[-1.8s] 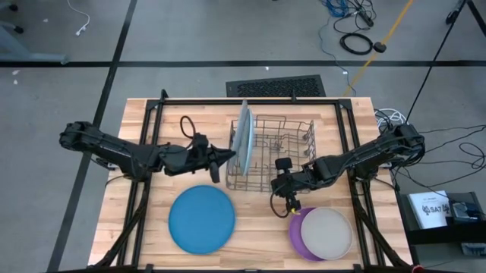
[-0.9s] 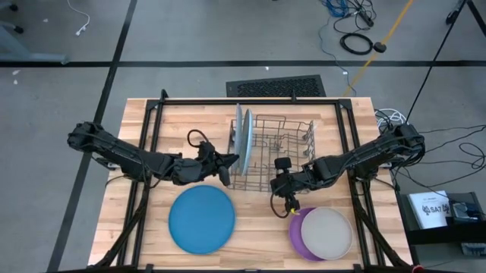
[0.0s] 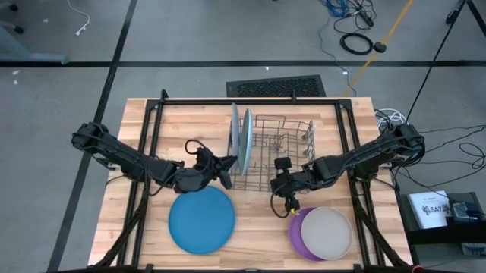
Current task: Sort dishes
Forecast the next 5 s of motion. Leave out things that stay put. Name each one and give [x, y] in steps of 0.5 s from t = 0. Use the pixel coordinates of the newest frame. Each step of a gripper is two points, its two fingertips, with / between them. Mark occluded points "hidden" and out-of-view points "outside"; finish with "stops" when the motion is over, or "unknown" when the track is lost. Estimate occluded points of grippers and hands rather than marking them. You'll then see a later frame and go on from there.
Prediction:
robot's left gripper: [236, 157]/[236, 157] [235, 157]/[235, 157] [229, 159]/[229, 159] [227, 162]/[227, 162] [227, 163]/[228, 164] [226, 160]/[230, 164] [221, 161]/[226, 166] [217, 168]/[222, 173] [212, 196]/[213, 206] [206, 229]/[203, 239] [199, 244]/[197, 255]

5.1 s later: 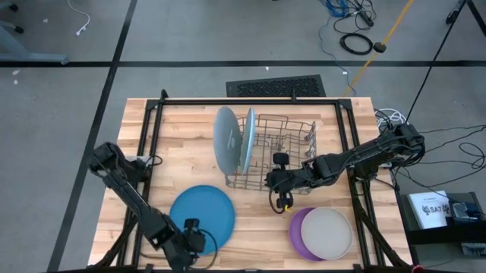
light blue plate: [248, 141] [248, 141] [248, 141] [248, 141] [248, 141] [246, 141] [243, 141] [240, 141] stops
dark blue plate: [202, 219] [200, 218] [204, 212] [201, 209] [207, 217] [210, 222] stops
robot's left gripper: [201, 247]/[198, 258] [204, 247]/[203, 257] [203, 244]/[203, 245] [203, 240]/[203, 240] [205, 240]/[205, 240] [205, 240]/[205, 240] [209, 244]/[209, 245] [209, 244]/[207, 254] [209, 247]/[208, 257] [212, 245]/[211, 256] [208, 258]/[207, 269]
robot's right gripper: [265, 184]/[265, 181] [263, 184]/[263, 181] [262, 185]/[262, 182] [261, 181]/[261, 178] [255, 152]/[255, 151] [250, 141]/[250, 141] [247, 139]/[247, 139] [242, 144]/[242, 144] [239, 144]/[239, 144] [238, 147]/[238, 147] [237, 157]/[237, 157]

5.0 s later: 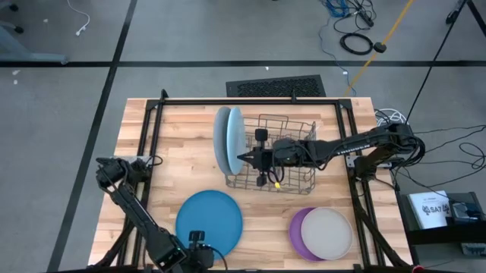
dark blue plate: [209, 224] [209, 224] [210, 221] [213, 221] [217, 221] [219, 223] [215, 234] [216, 244] [223, 245] [224, 239] [221, 233]
robot's left gripper: [208, 258]/[207, 269] [206, 252]/[205, 264] [206, 250]/[206, 255] [207, 252]/[207, 252] [210, 251]/[210, 251] [211, 253]/[211, 253] [204, 265]/[204, 265] outside outside [209, 247]/[209, 247] [229, 220]/[229, 220]
robot's right gripper: [237, 157]/[237, 157] [238, 162]/[238, 162] [238, 163]/[238, 163] [238, 165]/[238, 165] [238, 170]/[238, 170] [244, 175]/[244, 175] [247, 178]/[247, 178] [248, 179]/[248, 179] [251, 188]/[251, 188] [266, 187]/[266, 187] [270, 185]/[270, 185]

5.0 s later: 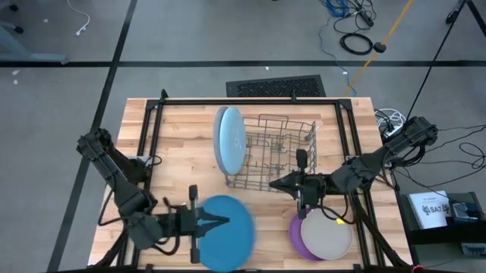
dark blue plate: [221, 233] [219, 234] [216, 235] [215, 234] [215, 233] [215, 233] [215, 231] [217, 222] [215, 219] [223, 199] [233, 173]
robot's left gripper: [229, 220]/[229, 220] [213, 235]/[212, 240] [209, 231]/[208, 241] [214, 225]/[214, 229] [213, 243]/[212, 254] [203, 260]/[200, 271] [201, 258]/[198, 269] [203, 248]/[201, 255] [206, 249]/[206, 249] [213, 254]/[213, 254] [215, 226]/[215, 226]

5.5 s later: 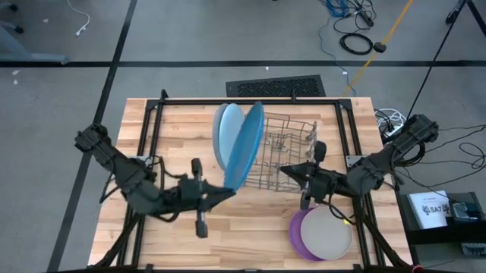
gray plate: [226, 137] [226, 137] [226, 137] [226, 133] [225, 128] stops
light blue plate: [233, 137] [233, 137] [232, 137] [232, 133] [232, 128] stops
dark blue plate: [244, 147] [253, 139] [253, 131] [252, 132] [251, 132] [249, 133] [252, 136] [256, 133] [256, 131] [255, 131] [241, 128]
robot's left gripper: [236, 190]/[236, 190] [252, 168]/[252, 168] [249, 153]/[249, 153] [246, 147]/[246, 147] [247, 148]/[247, 148] [247, 149]/[247, 149] [246, 145]/[247, 148] [245, 143]/[246, 146] [246, 149]/[246, 153] [228, 157]/[228, 162] [230, 161]/[230, 166]
robot's right gripper: [280, 169]/[280, 169] [285, 176]/[285, 176] [286, 179]/[286, 179] [286, 179]/[286, 179] [286, 179]/[286, 179] [286, 179]/[286, 179] [286, 179]/[286, 179] [284, 179]/[284, 179] [273, 152]/[273, 152] [267, 125]/[267, 125] [246, 123]/[246, 123]

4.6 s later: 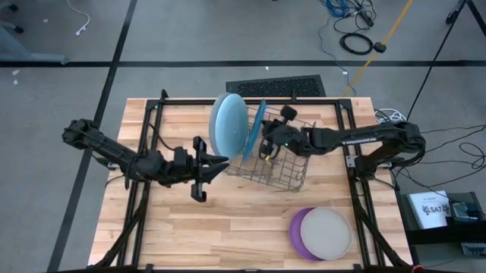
dark blue plate: [254, 130] [238, 128] [236, 127] [236, 127] [236, 127] [236, 127] [236, 127] [236, 127] [239, 129] stops
robot's left gripper: [228, 159]/[228, 164] [230, 161]/[230, 166] [231, 161]/[232, 166] [231, 161]/[232, 166] [231, 172]/[231, 177] [231, 171]/[231, 175] [231, 169]/[231, 173] [229, 166]/[230, 176] [230, 165]/[231, 175] [235, 175]/[236, 186] [241, 181]/[241, 192]
robot's right gripper: [263, 122]/[263, 122] [243, 125]/[243, 125] [248, 145]/[248, 145] [263, 165]/[263, 165] [264, 171]/[264, 171] [266, 173]/[266, 173] stops

